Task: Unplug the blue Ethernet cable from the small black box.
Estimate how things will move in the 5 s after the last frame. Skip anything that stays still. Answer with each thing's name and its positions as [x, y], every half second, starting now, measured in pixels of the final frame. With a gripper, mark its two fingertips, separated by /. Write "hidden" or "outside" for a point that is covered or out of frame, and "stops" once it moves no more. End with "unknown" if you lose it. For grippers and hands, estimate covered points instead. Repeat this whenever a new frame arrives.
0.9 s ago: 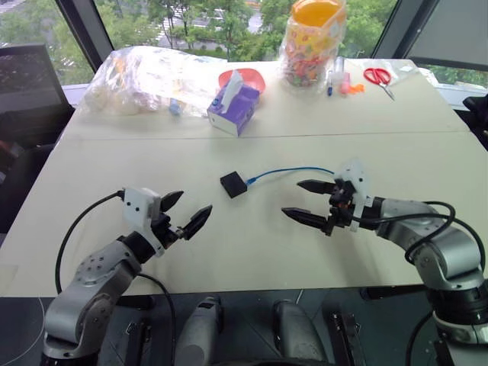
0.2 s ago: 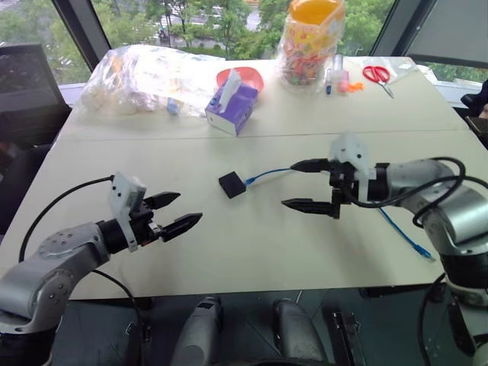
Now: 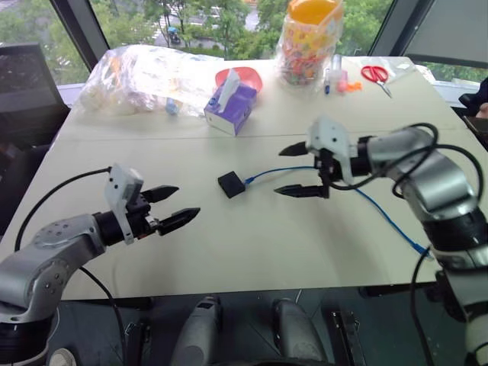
small black box: [232, 185] [226, 185] [219, 185] [219, 160] [232, 157] [231, 160] [228, 162] [219, 167] [210, 173] stops
blue Ethernet cable: [349, 186] [344, 183] [337, 181] [334, 174] [341, 183] [341, 187] [339, 188] [335, 192] [332, 195] stops
left gripper: [179, 188]/[201, 208] [178, 179]/[201, 199] [175, 183]/[200, 203] [174, 174]/[200, 191] [204, 154]/[226, 174] [221, 156]/[236, 172] [236, 164]/[239, 172] [228, 169]/[231, 177] [220, 175]/[223, 183] stops
right gripper: [278, 154]/[274, 191] [245, 166]/[249, 193] [233, 178]/[236, 189] [233, 161]/[233, 165] [250, 156]/[247, 161] [251, 157]/[249, 163] [248, 159]/[246, 165] [250, 152]/[247, 175] [253, 146]/[247, 184] [242, 162]/[238, 187] [234, 172]/[231, 186]

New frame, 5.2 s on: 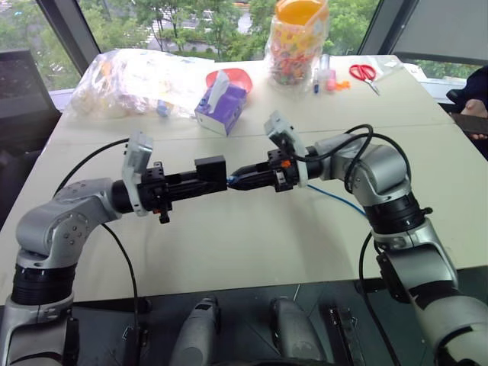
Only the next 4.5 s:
small black box: [211, 173] [212, 176] [213, 180] [214, 182] [214, 184] [214, 179] [213, 174] [219, 167] [227, 164] [230, 162]
blue Ethernet cable: [335, 197] [335, 197] [336, 198] [336, 198] [336, 198] [347, 188] [359, 178] [366, 169] stops
left gripper: [221, 175]/[224, 184] [222, 178]/[225, 187] [223, 182]/[226, 191] [224, 184]/[227, 193] [224, 185]/[227, 194] [222, 180]/[226, 188] [220, 174]/[224, 182] [223, 168]/[228, 175] [228, 165]/[233, 171] [230, 163]/[236, 169]
right gripper: [231, 176]/[228, 185] [232, 179]/[229, 189] [233, 183]/[230, 193] [233, 184]/[230, 194] [234, 186]/[231, 194] [249, 176]/[247, 183] [265, 166]/[263, 171] [274, 153]/[272, 157] [280, 158]/[270, 167] [294, 169]/[274, 184]

